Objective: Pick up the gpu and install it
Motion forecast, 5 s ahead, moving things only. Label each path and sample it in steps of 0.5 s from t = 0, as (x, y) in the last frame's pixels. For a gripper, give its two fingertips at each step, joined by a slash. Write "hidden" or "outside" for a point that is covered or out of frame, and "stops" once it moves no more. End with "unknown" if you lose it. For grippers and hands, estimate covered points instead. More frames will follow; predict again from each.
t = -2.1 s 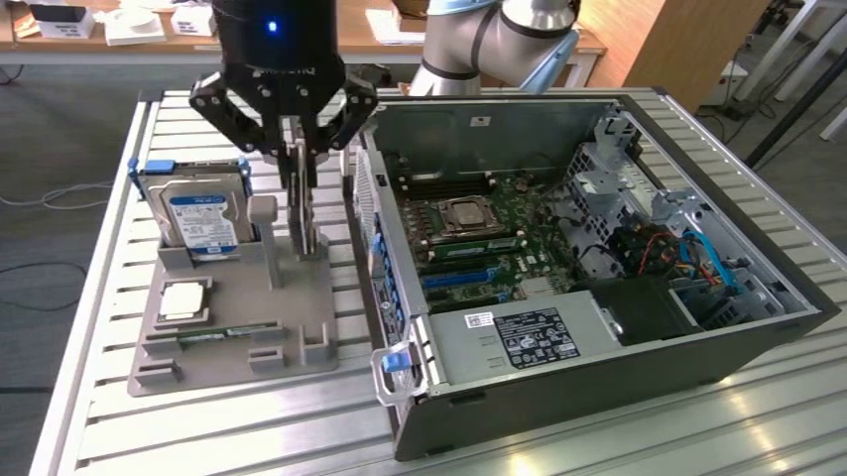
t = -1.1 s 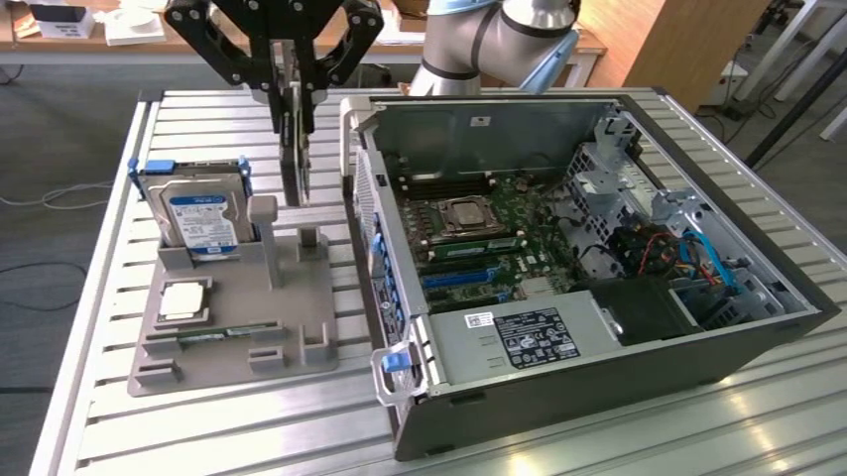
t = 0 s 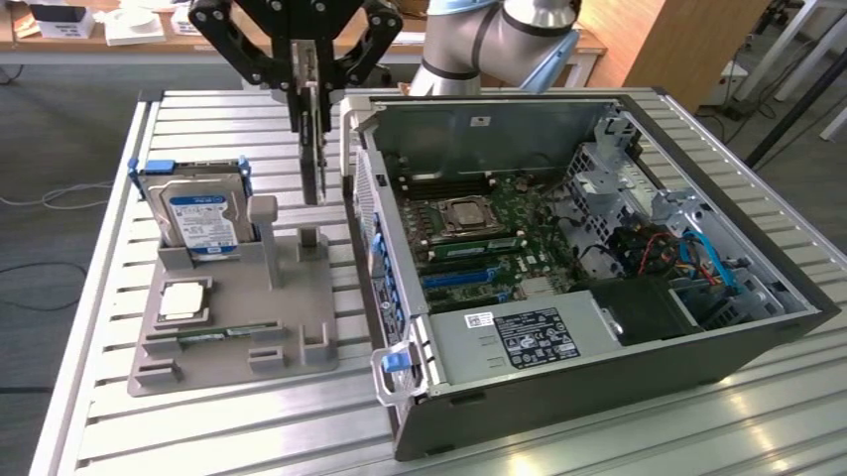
graphics card with black fan: (312, 138) (337, 136) (364, 134) (389, 132) (416, 131) (441, 130) (464, 130) (488, 128) (511, 126) (533, 125) (549, 125)
black two-finger gripper: (298, 130)/(324, 128) (323, 129)/(349, 128) (349, 128)/(376, 127) (375, 127)/(401, 126) (402, 126)/(427, 124) (428, 125)/(452, 124) (453, 124)/(476, 123) (477, 123)/(501, 122) (501, 122)/(524, 121) (522, 122)/(545, 120) (540, 122)/(561, 119)

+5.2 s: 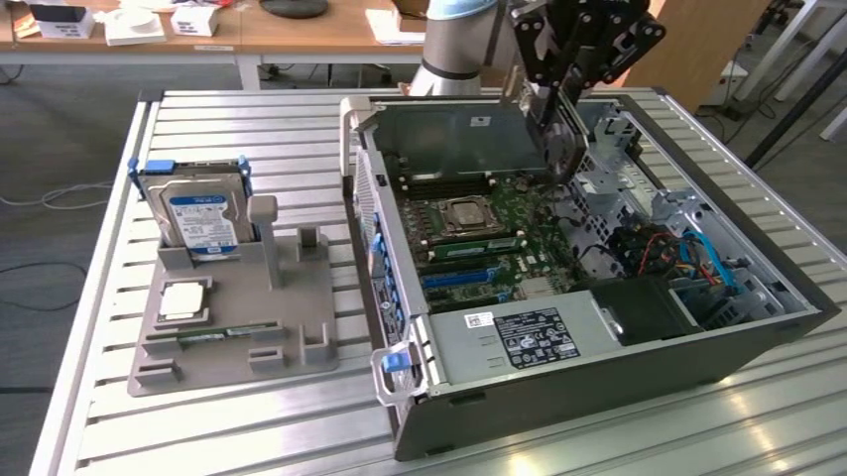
black two-finger gripper: (547, 122)/(568, 119) (551, 121)/(573, 118) (556, 120)/(577, 118) stops

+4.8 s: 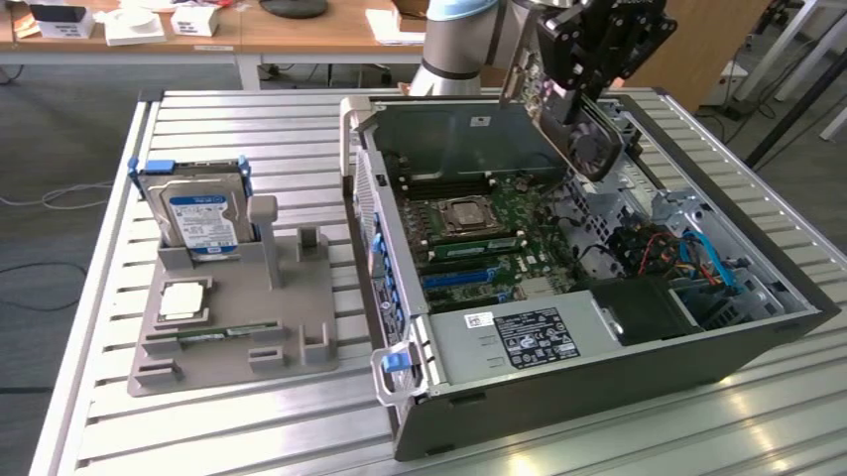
graphics card with black fan: (566, 120) (564, 119) (562, 119) (560, 118) (557, 118) (555, 118) (553, 118) (551, 119) stops

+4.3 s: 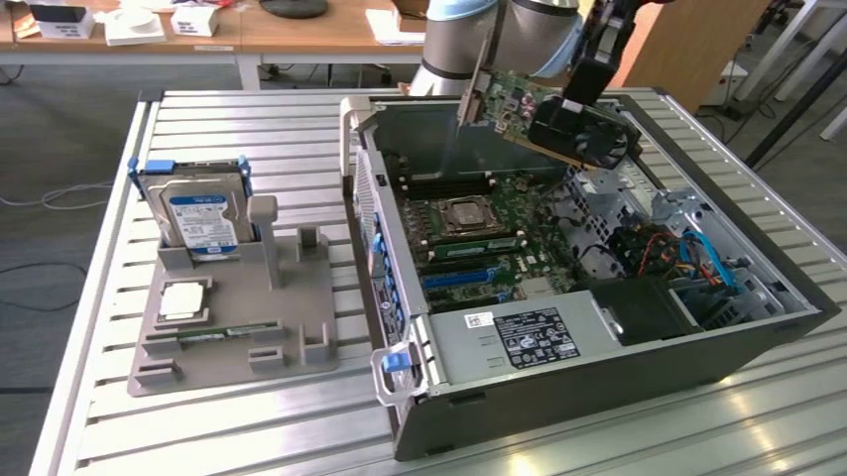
graphics card with black fan: (548, 120) (547, 121) (546, 122) (545, 123) (544, 124) (544, 126) (544, 127) (544, 127) (542, 129) (540, 133) (537, 137)
black two-finger gripper: (564, 126)/(568, 115) (565, 126)/(567, 115) (566, 127)/(566, 116) (568, 127)/(566, 116) (569, 128)/(565, 116) (570, 128)/(565, 117) (572, 128)/(565, 118) (572, 128)/(565, 118) (570, 131)/(564, 121) (567, 135)/(561, 125) (564, 139)/(558, 129)

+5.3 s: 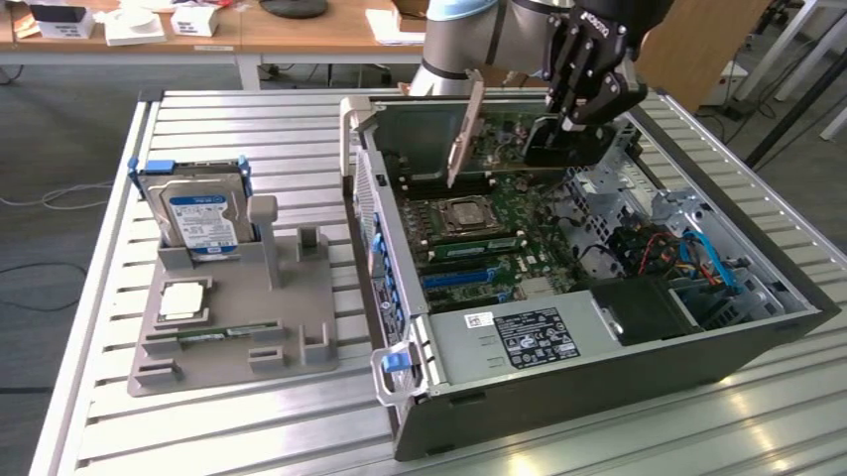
graphics card with black fan: (535, 140) (530, 146) (527, 152) (524, 158) (521, 162) (519, 165) (515, 171) (511, 177) (508, 184) (506, 188) (503, 193)
black two-finger gripper: (562, 143)/(556, 132) (558, 149)/(552, 139) (554, 156)/(548, 145) (551, 162)/(544, 151) (548, 166)/(542, 155) (547, 169)/(540, 159) (543, 175)/(536, 164) (539, 181)/(533, 171) (535, 188)/(529, 177) (533, 192)/(527, 182) (530, 197)/(525, 186)

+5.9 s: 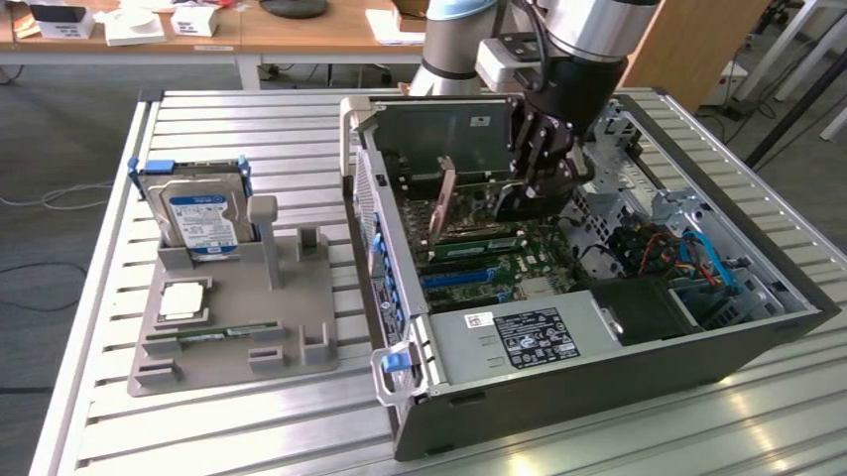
graphics card with black fan: (499, 201) (497, 207) (495, 211) (492, 214) (490, 216) (487, 218) (485, 219) stops
black two-finger gripper: (527, 205)/(521, 194) (524, 211)/(519, 200) (521, 215)/(516, 205) (519, 219)/(513, 209) (517, 221)/(511, 211) (513, 224)/(508, 213) (511, 224)/(506, 214) stops

